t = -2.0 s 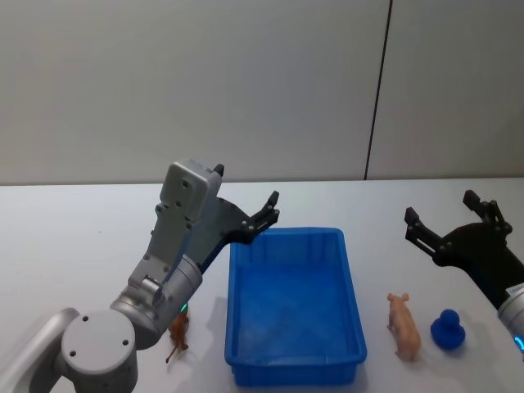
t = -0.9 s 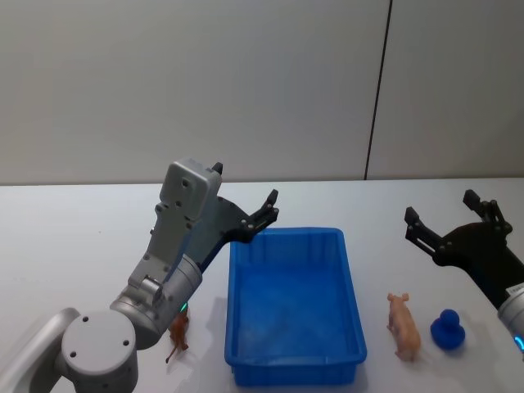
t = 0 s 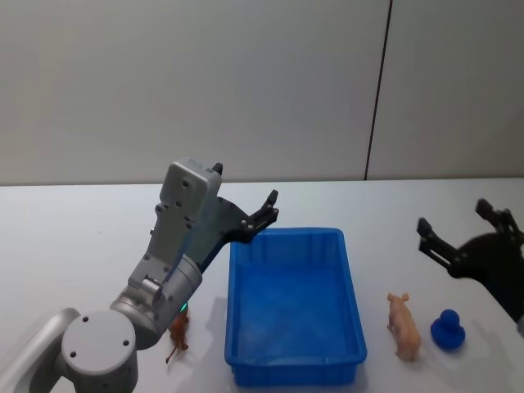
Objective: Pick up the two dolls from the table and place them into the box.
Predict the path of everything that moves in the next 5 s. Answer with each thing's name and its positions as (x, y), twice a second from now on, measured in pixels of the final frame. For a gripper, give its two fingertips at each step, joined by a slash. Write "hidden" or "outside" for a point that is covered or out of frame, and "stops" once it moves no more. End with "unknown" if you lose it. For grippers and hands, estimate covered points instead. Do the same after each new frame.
blue toy duck: (448, 331) (448, 331) (448, 331) (448, 331) (448, 331) (449, 328) (447, 324) (449, 286) (428, 240) (381, 200) (340, 196)
robot's right gripper: (421, 225)/(476, 207) (454, 283)/(509, 262) (458, 329)/(509, 305) (446, 339)/(493, 313) (429, 338)/(474, 313) (429, 332)/(456, 317) (431, 327)/(450, 316) (436, 290)/(451, 282) (424, 228)/(436, 223) (374, 186)/(383, 181) (325, 193)/(332, 188)

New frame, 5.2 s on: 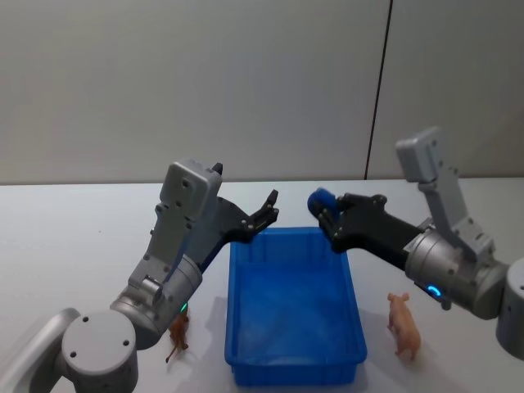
blue toy duck: (324, 205) (323, 257) (309, 332) (257, 342) stops
robot's right gripper: (315, 208)/(322, 203) (312, 251)/(321, 243) (306, 276)/(329, 251) (308, 267)/(344, 233) (367, 268)/(406, 239) (419, 329)/(459, 299) (432, 351)/(472, 320) (415, 346)/(457, 318) (398, 354)/(440, 329) (382, 350)/(419, 328) (386, 343)/(403, 333)

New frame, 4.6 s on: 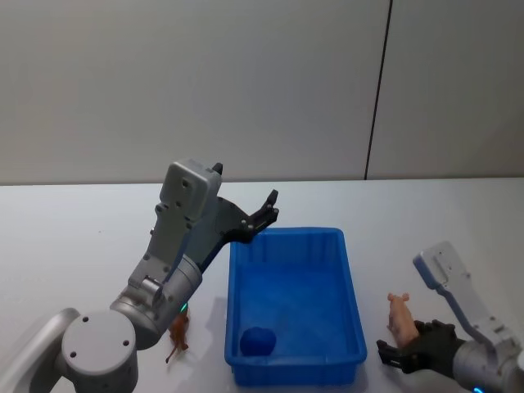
pink toy pig: (404, 327) (397, 322) (399, 297) (396, 248) (365, 225) (322, 223) (287, 329) stops
robot's left gripper: (220, 165)/(272, 192) (220, 165)/(272, 192) (220, 165)/(272, 192) (220, 165)/(272, 192) (220, 165)/(272, 192) (220, 165)/(272, 192) (220, 165)/(272, 192) (220, 165)/(272, 192) (220, 165)/(272, 192) (196, 184)/(250, 205) (166, 232)/(221, 245)
robot's right gripper: (382, 348)/(415, 329) (386, 342)/(402, 333) (391, 320)/(408, 311) (390, 265)/(407, 256) (357, 228)/(374, 218) (313, 241)/(331, 229) (278, 267)/(311, 242) (304, 249)/(342, 224) (362, 233)/(404, 214) (431, 226)/(480, 214) (507, 225)/outside

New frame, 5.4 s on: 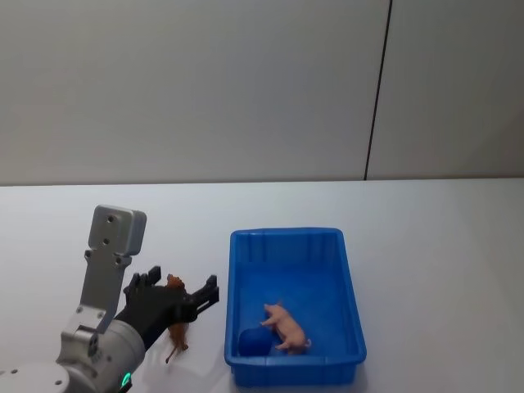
brown toy lion: (178, 312) (178, 311) (178, 310) (175, 308) (168, 307) (164, 306) (165, 282) (165, 251) (175, 227) (217, 235) (259, 253)
robot's left gripper: (158, 269)/(211, 279) (164, 305)/(212, 314) (162, 317)/(207, 326) (147, 324)/(188, 331) (148, 328)/(170, 331) (150, 329)/(163, 331) (144, 305)/(154, 307) (138, 266)/(147, 267) (165, 246)/(174, 248) (207, 256)/(215, 260) (254, 272)/(261, 278)

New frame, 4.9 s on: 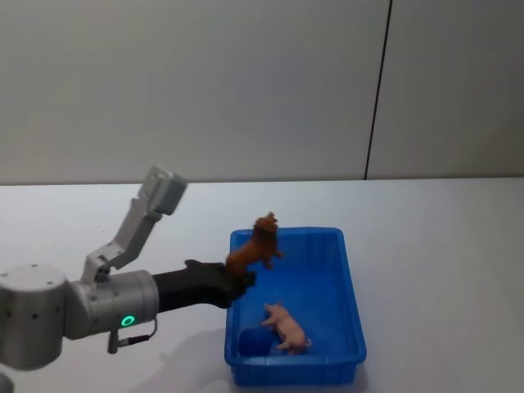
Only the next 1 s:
brown toy lion: (255, 247) (274, 274) (293, 301)
robot's left gripper: (245, 269)/(252, 274) (289, 279)/(305, 294) (297, 274)/(321, 303)

